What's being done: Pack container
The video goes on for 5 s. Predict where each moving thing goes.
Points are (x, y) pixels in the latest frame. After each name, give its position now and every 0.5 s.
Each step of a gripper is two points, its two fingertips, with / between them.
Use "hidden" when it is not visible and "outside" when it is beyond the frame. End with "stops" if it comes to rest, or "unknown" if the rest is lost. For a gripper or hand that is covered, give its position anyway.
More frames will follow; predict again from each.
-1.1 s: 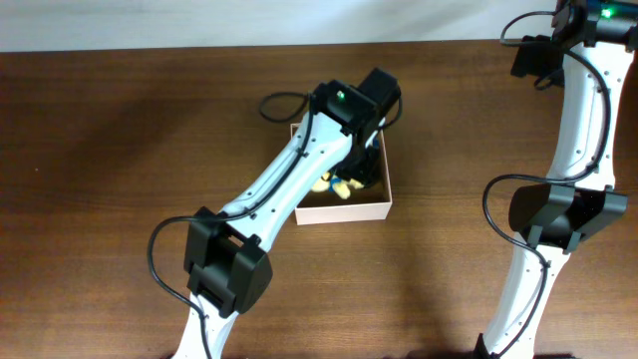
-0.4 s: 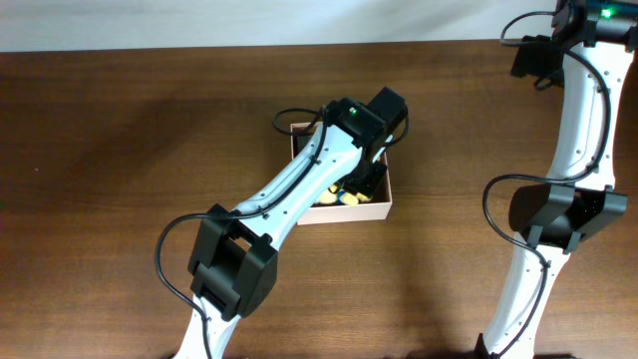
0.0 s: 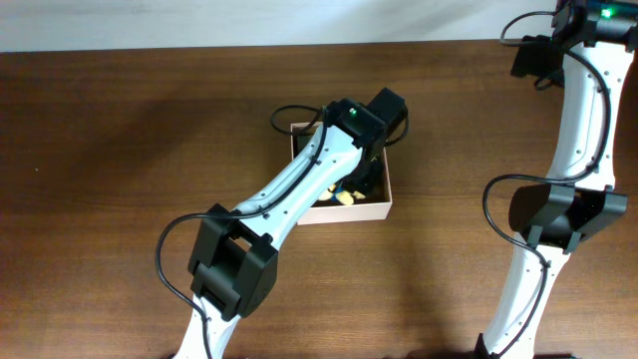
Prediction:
robot's left gripper: (349, 182)/(350, 182) (325, 176)/(365, 198) (293, 99)/(343, 116) (151, 78)/(205, 70) (120, 93)/(170, 70) (120, 94)/(170, 71) (102, 55)/(159, 23) (119, 169)/(170, 142) (133, 219)/(185, 202) (150, 234)/(201, 223) (156, 231)/(208, 224)

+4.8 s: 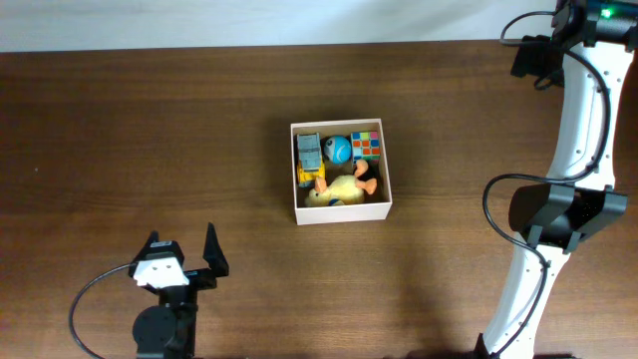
robot's right gripper: (526, 71)/(579, 83) (526, 71)/(579, 83) (526, 71)/(579, 83) (516, 69)/(571, 80) (528, 43)/(600, 60) (484, 182)/(542, 190) (456, 217)/(508, 220) (448, 227)/(498, 229) (442, 230)/(494, 225) stops

